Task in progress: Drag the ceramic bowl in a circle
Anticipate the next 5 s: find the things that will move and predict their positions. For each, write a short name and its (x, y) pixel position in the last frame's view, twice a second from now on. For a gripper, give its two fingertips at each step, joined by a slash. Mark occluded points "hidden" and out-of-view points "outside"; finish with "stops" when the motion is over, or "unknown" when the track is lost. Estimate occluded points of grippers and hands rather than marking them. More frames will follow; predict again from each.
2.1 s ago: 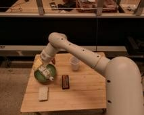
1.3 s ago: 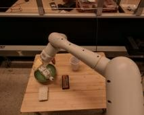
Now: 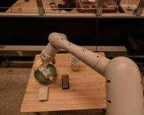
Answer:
robot's right gripper: (44, 66)/(35, 70) (44, 66)/(35, 69) (54, 59)/(45, 63) (56, 60)/(46, 63) (56, 60)/(46, 63) (60, 60)/(52, 62) (59, 61)/(51, 63) (59, 63)/(51, 65) (58, 65)/(50, 67) (58, 66)/(50, 68) (56, 68)/(50, 69)

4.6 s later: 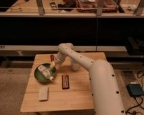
green ceramic bowl: (45, 73) (44, 74) (44, 74) (46, 73) (51, 74) (50, 78) (48, 83) (45, 79) (44, 74) (54, 73) (57, 80)
small white-labelled bottle: (45, 72) (45, 73) (44, 73) (46, 73) (52, 74) (50, 79) (47, 85) (44, 80) (43, 74) (53, 73) (54, 82)
beige sponge: (43, 94) (43, 94) (43, 94) (43, 94) (43, 94) (41, 97) (38, 100) (36, 102) (35, 102) stops
robot's right gripper: (58, 66)/(50, 68) (55, 68)/(51, 69) (55, 70)/(52, 71) (55, 67)/(53, 68) (61, 69)/(58, 70) (66, 71)/(64, 72) (58, 75)/(56, 76) (50, 74)/(48, 75) (54, 68)/(51, 68) (65, 66)/(62, 67) (67, 71)/(64, 72)

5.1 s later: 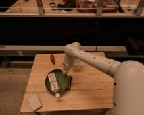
green ceramic bowl: (57, 82) (50, 81) (43, 79) (47, 77) (57, 76) (57, 82) (49, 86) (45, 81) (47, 76) (54, 77) (55, 83)
small white-labelled bottle: (54, 84) (47, 83) (40, 81) (45, 78) (55, 76) (55, 84) (46, 87) (42, 82) (44, 77) (52, 78) (51, 84)
robot's right gripper: (66, 73)/(63, 74) (56, 77)/(54, 79) (52, 73)/(49, 74) (57, 70)/(54, 71) (68, 69)/(65, 70) (67, 74)/(65, 76) (57, 76)/(54, 78) (52, 73)/(49, 74) (57, 70)/(54, 71) (65, 72)/(61, 73) (67, 77)/(64, 78)

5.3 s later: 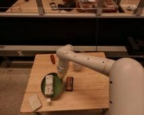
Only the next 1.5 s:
green ceramic bowl: (52, 86) (43, 84) (45, 79) (48, 74)
small white-labelled bottle: (49, 87) (40, 86) (43, 80) (45, 74)
robot's right gripper: (63, 77)/(59, 79) (53, 75)/(50, 76) (50, 69)/(47, 71) (58, 67)/(55, 68)

